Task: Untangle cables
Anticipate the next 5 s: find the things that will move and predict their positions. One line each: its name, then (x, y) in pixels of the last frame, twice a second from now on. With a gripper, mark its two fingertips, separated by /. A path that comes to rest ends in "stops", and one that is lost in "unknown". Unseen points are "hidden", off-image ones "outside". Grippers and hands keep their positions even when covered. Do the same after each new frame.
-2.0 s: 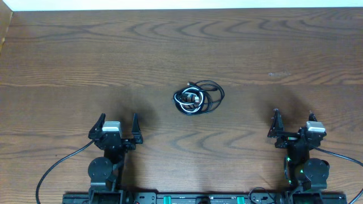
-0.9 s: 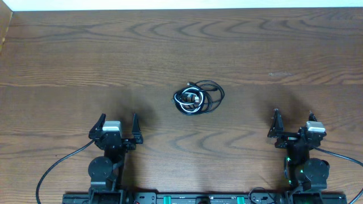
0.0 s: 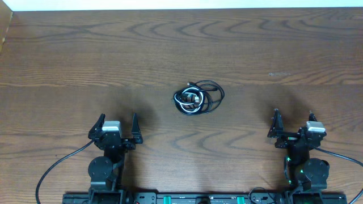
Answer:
robot's left gripper: (105, 115)/(135, 116) (105, 116)/(135, 115) (104, 116)/(134, 115) (101, 113)/(133, 114) (98, 113)/(132, 115) (103, 98)/(137, 104) (106, 75)/(139, 82) (128, 70)/(155, 73) (157, 82)/(176, 82) (174, 95)/(189, 94) (176, 99)/(183, 98)
robot's right gripper: (278, 111)/(309, 114) (276, 112)/(308, 114) (269, 111)/(300, 108) (265, 112)/(296, 106) (267, 113)/(300, 103) (263, 101)/(296, 87) (244, 85)/(267, 72) (238, 74)/(258, 65) (239, 76)/(257, 68) stops

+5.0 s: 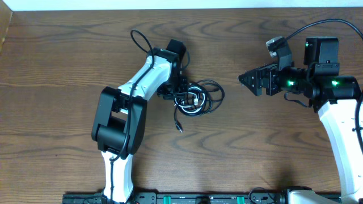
black cable: (200, 100) (202, 95) (202, 95) (202, 95) (202, 95) (202, 95) (201, 95) (202, 92) (204, 87) (206, 84) (208, 82)
white cable: (191, 99) (194, 93) (195, 93) (195, 93) (195, 93) (195, 93) (194, 93) (196, 90) (202, 83) (207, 80) (211, 81)
robot's left gripper: (176, 99)/(183, 98) (180, 94)/(181, 94) (183, 59)/(184, 59) (178, 65)/(185, 64) (187, 91)/(198, 94) (196, 100)/(203, 105) (194, 94)/(202, 100) (197, 101)/(197, 101) (201, 77)/(202, 77) (204, 78)/(205, 78) (197, 67)/(198, 67)
robot's right gripper: (240, 77)/(258, 70) (240, 76)/(258, 70) (229, 75)/(247, 72) (225, 77)/(245, 78) (232, 74)/(253, 76) (233, 75)/(255, 77) (233, 76)/(255, 78) (233, 76)/(255, 77) (224, 66)/(243, 67) (210, 71)/(223, 69) (219, 80)/(219, 80)

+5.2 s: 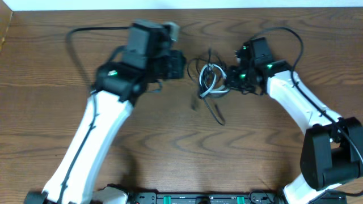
black cable: (208, 81) (215, 84) (220, 86) (220, 86) (220, 86) (218, 83) (214, 74) (211, 70) (208, 67) (209, 75) (212, 84)
white cable: (213, 81) (216, 82) (217, 83) (216, 83) (215, 83) (216, 81) (221, 74) (223, 74) (225, 74) (230, 80) (236, 86)
robot's left gripper: (183, 59)/(184, 59) (167, 57)/(168, 57) (171, 61)/(180, 61) (181, 61)/(196, 60) (192, 60)/(205, 60) (203, 66)/(208, 66) (192, 53)/(192, 53) (189, 36)/(189, 36) (157, 6)/(158, 6) outside outside
robot's right gripper: (228, 82)/(228, 82) (234, 84)/(234, 84) (223, 65)/(223, 65) (222, 71)/(222, 71) (222, 71)/(222, 71) (221, 72)/(221, 72) (243, 74)/(243, 74) (245, 78)/(245, 78) (242, 88)/(242, 88) (241, 92)/(241, 92) (273, 93)/(273, 93)

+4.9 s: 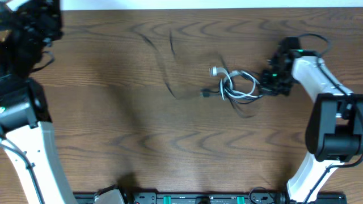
black cable: (211, 82) (214, 90) (216, 93) (217, 93) (217, 93) (218, 93) (218, 93) (213, 90) (202, 83) (193, 80) (198, 83)
white cable: (235, 84) (236, 89) (239, 91) (240, 92) (241, 92) (242, 92) (243, 91) (235, 88) (219, 83) (209, 76) (217, 82)
robot's left gripper: outside (78, 15)/(78, 15) (156, 47)/(158, 47) (196, 75)/(203, 75) (211, 87)/(222, 88) (216, 95)/(225, 97) (219, 97)/(222, 97) (214, 92)/(215, 92) (211, 69)/(211, 69) (200, 61)/(201, 61) (207, 64)/(207, 64)
robot's right gripper: (263, 92)/(263, 92) (259, 91)/(265, 93) (257, 71)/(281, 76) (262, 69)/(286, 75) (262, 69)/(286, 75) (262, 69)/(286, 75) (262, 69)/(286, 75) (255, 68)/(279, 72) (227, 65)/(240, 63) (217, 70)/(226, 59) (210, 73)/(214, 60)

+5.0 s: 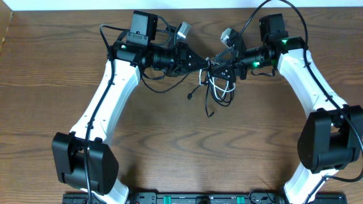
black cable: (199, 83) (199, 82) (200, 78) (191, 73) (185, 70) (187, 75) (186, 75) (193, 79) (208, 91) (215, 97) (215, 96)
white cable: (218, 82) (216, 82) (214, 79) (204, 72) (196, 68) (199, 72) (193, 74) (198, 77) (212, 93) (218, 103) (218, 102)
robot's left gripper: (207, 64)/(207, 64) (205, 63)/(206, 63) (169, 57)/(170, 57) (162, 60)/(163, 60) (188, 51)/(189, 50) (192, 52)/(193, 52) (193, 52)/(193, 52) (188, 52)/(188, 51) (163, 69)/(181, 60) (173, 80)/(194, 78) (184, 88)/(201, 90)
robot's right gripper: (210, 73)/(214, 60) (207, 68)/(207, 68) (218, 82)/(218, 82) (223, 64)/(224, 64) (208, 72)/(214, 64) (204, 72)/(211, 64) (191, 75)/(194, 69) (198, 76)/(198, 76) (207, 76)/(207, 76) (215, 79)/(216, 78) (237, 70)/(244, 70)

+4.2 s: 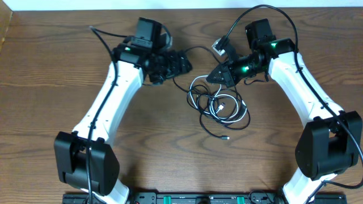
black cable: (214, 98) (215, 97) (216, 96) (216, 94) (205, 81) (200, 77) (202, 79) (202, 80) (202, 80) (202, 79) (199, 74)
white cable: (218, 103) (218, 103) (218, 102) (218, 101) (205, 86) (197, 79) (199, 83) (201, 86) (202, 86) (202, 86) (198, 83)
robot's left gripper: (172, 74)/(192, 67) (174, 87)/(193, 87) (187, 95)/(203, 97) (194, 98)/(198, 99) (187, 85)/(188, 85) (189, 83)/(190, 82) (187, 83)/(188, 83) (187, 84)/(188, 83) (186, 83)/(187, 82) (186, 84)/(187, 84) (188, 82)/(189, 81)
robot's right gripper: (207, 79)/(207, 79) (229, 73)/(235, 72) (237, 70)/(244, 70) (235, 71)/(243, 71) (213, 86)/(220, 83) (194, 97)/(199, 88) (195, 94)/(198, 90) (191, 97)/(197, 88) (186, 88)/(194, 81) (185, 93)/(191, 88) (188, 97)/(189, 97)

